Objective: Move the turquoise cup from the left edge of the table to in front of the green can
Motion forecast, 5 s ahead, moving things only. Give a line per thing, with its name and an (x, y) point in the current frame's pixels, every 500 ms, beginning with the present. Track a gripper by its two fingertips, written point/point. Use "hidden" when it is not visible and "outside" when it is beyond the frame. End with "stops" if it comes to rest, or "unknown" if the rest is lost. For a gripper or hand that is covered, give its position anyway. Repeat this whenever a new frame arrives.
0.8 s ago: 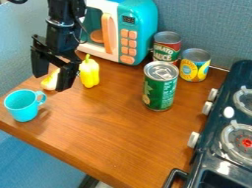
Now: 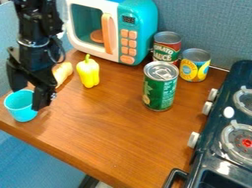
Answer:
turquoise cup: (24, 105) (24, 105) (24, 105) (24, 105) (25, 105) (32, 98) (69, 64) (100, 84) (109, 101) (117, 117) (122, 128)
black robot gripper: (18, 90)/(39, 109) (11, 95)/(32, 110) (13, 97)/(34, 111) (14, 104)/(35, 117) (22, 108)/(32, 116) (32, 104)/(37, 109) (71, 72)/(76, 78) (100, 91)/(104, 97) (108, 106)/(112, 111) (115, 121)/(120, 126) (102, 118)/(110, 125)

